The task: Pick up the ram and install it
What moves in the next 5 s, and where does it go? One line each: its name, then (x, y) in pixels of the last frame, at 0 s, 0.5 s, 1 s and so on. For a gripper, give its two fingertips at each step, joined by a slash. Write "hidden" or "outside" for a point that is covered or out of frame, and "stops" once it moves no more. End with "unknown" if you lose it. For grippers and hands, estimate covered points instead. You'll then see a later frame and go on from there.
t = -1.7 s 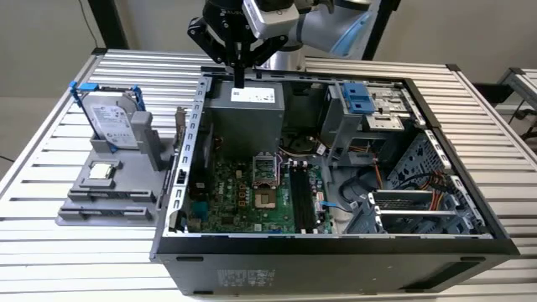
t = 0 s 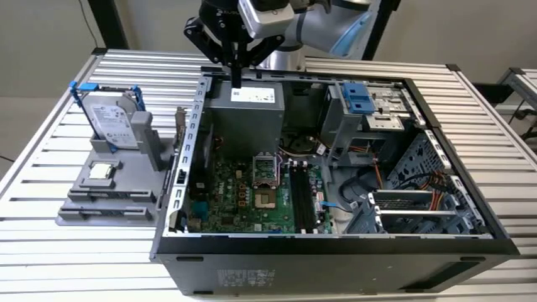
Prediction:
gripper: (238, 84)/(238, 84) (236, 84)/(236, 84) (235, 84)/(235, 84) (233, 84)/(233, 84) (232, 84)/(232, 84) (230, 84)/(230, 84) (230, 84)/(230, 84) (227, 84)/(227, 84) (222, 84)/(222, 84) (216, 84)/(216, 84) (212, 83)/(212, 83)

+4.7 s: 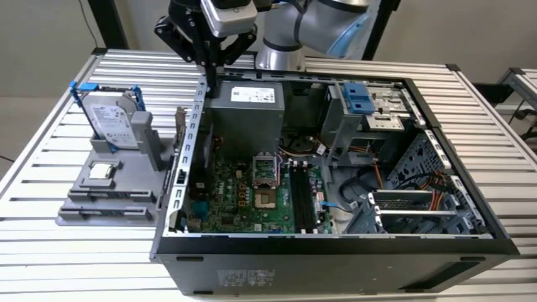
gripper: (214, 83)/(214, 83) (210, 83)/(210, 83) (206, 83)/(206, 83) (202, 83)/(202, 83) (198, 83)/(198, 83) (194, 83)/(194, 83) (191, 83)/(191, 83) (186, 82)/(186, 82) (181, 82)/(181, 82) (177, 82)/(177, 82) (174, 82)/(174, 82)

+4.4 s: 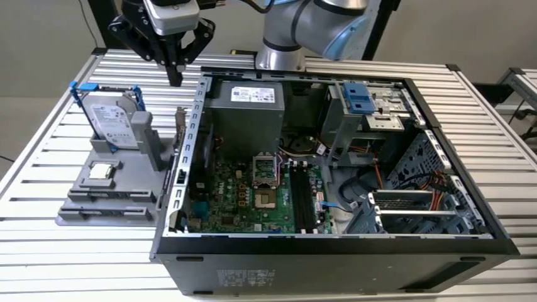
gripper: (178, 82)/(178, 82) (175, 82)/(175, 82) (169, 82)/(169, 82) (162, 82)/(162, 82) (155, 81)/(155, 81) (147, 81)/(147, 81) (140, 81)/(140, 81) (132, 81)/(132, 81) (122, 80)/(122, 80) (114, 80)/(114, 80) (106, 80)/(106, 80)

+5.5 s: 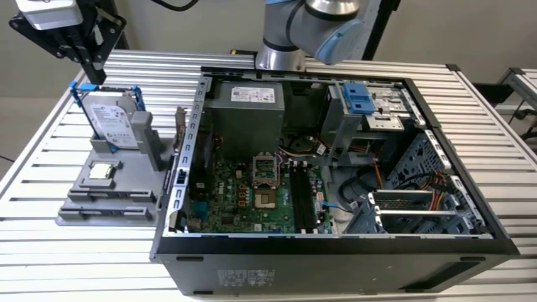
gripper: (100, 80)/(100, 80) (96, 79)/(96, 79) (96, 79)/(96, 79) (92, 80)/(92, 80) (88, 82)/(88, 82) (84, 86)/(84, 86) (80, 91)/(80, 91) (77, 97)/(77, 97) (73, 103)/(73, 103) (69, 109)/(69, 109) (67, 112)/(67, 112)

